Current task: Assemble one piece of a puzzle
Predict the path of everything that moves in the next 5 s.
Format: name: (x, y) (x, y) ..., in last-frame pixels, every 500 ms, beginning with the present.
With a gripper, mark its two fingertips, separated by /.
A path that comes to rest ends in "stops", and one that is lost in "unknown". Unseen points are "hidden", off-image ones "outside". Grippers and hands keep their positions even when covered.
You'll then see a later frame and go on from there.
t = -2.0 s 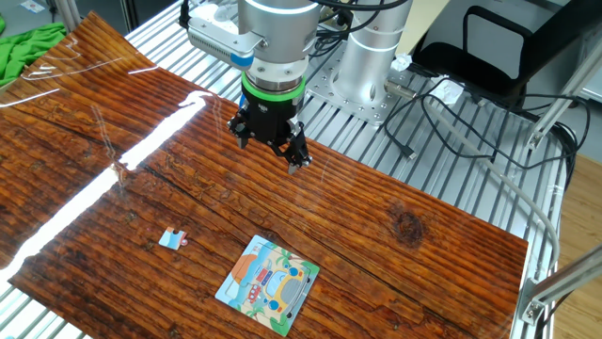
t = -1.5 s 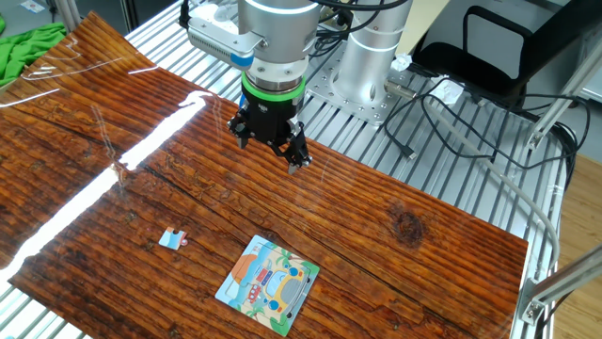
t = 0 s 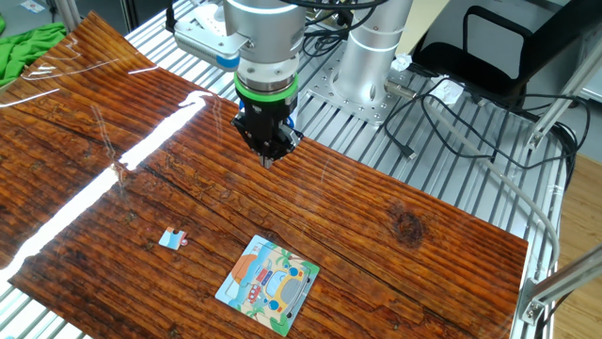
gripper: (267, 163)/(267, 163) (267, 162)/(267, 162) (267, 162)/(267, 162) (267, 162)/(267, 162) (267, 162)/(267, 162) (256, 167)/(256, 167) (247, 175)/(247, 175) (236, 186)/(236, 186) (222, 200)/(222, 200) (208, 211)/(208, 211) (204, 214)/(204, 214)

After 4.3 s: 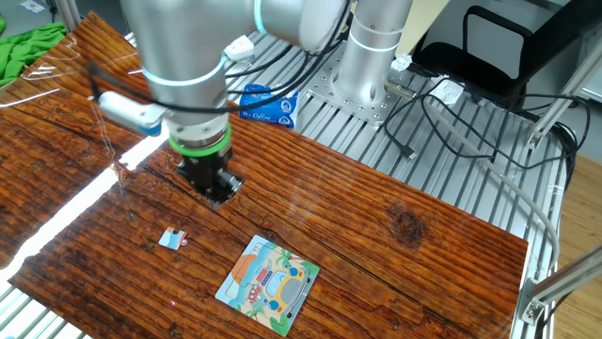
gripper: (213, 207)/(213, 207) (205, 214)/(205, 214) (204, 214)/(204, 214) (205, 213)/(205, 213) (204, 214)/(204, 214) (204, 214)/(204, 214) (204, 214)/(204, 214) (204, 214)/(204, 214) (201, 215)/(201, 215) (176, 229)/(176, 229) (169, 232)/(169, 232)

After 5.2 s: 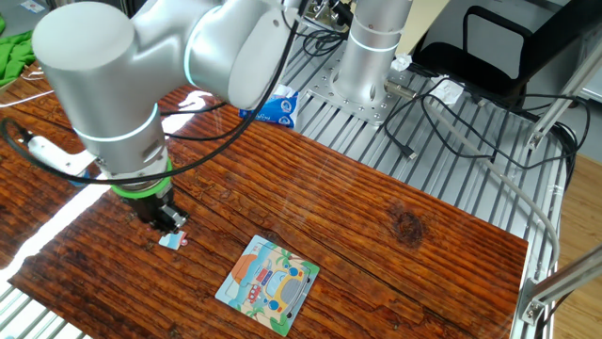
gripper: (164, 232)/(164, 232) (161, 237)/(161, 237) (161, 236)/(161, 236) (161, 237)/(161, 237) (163, 235)/(163, 235) (174, 234)/(164, 229) (180, 238)/(162, 231) (181, 239)/(163, 232) (185, 239)/(162, 230) stops

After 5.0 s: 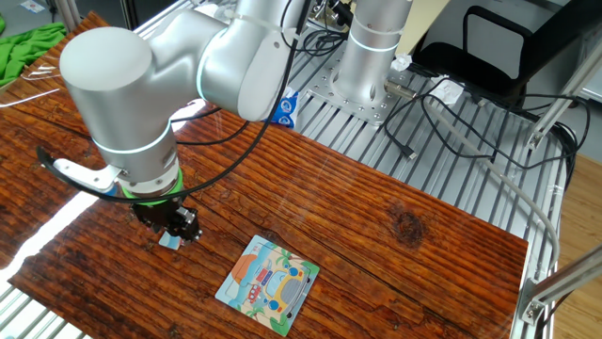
small blue jigsaw piece: (173, 238) (173, 238) (173, 238) (173, 238) (173, 238) (174, 239) (174, 240) (178, 240) (187, 240) (203, 240) (215, 240)
gripper: (188, 241)/(162, 231) (189, 241)/(162, 231) (189, 242)/(163, 232) (191, 243)/(165, 233) (192, 243)/(166, 233) (189, 243)/(168, 234) (189, 243)/(168, 235) (195, 243)/(174, 234) (206, 245)/(186, 233) (221, 246)/(202, 233) (230, 246)/(212, 231)

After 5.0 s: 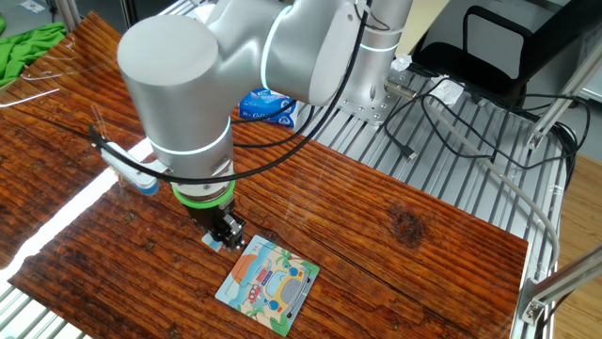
small blue jigsaw piece: (215, 240) (215, 240) (216, 240) (216, 240) (220, 243) (229, 249) (235, 266) (236, 275) (237, 280) (238, 285) (239, 288)
gripper: (230, 246)/(212, 231) (231, 245)/(212, 231) (231, 246)/(210, 234) (231, 245)/(209, 235) (232, 244)/(210, 234) (244, 254)/(224, 242) (252, 273)/(232, 259) (253, 283)/(233, 269) (254, 289)/(234, 275) stops

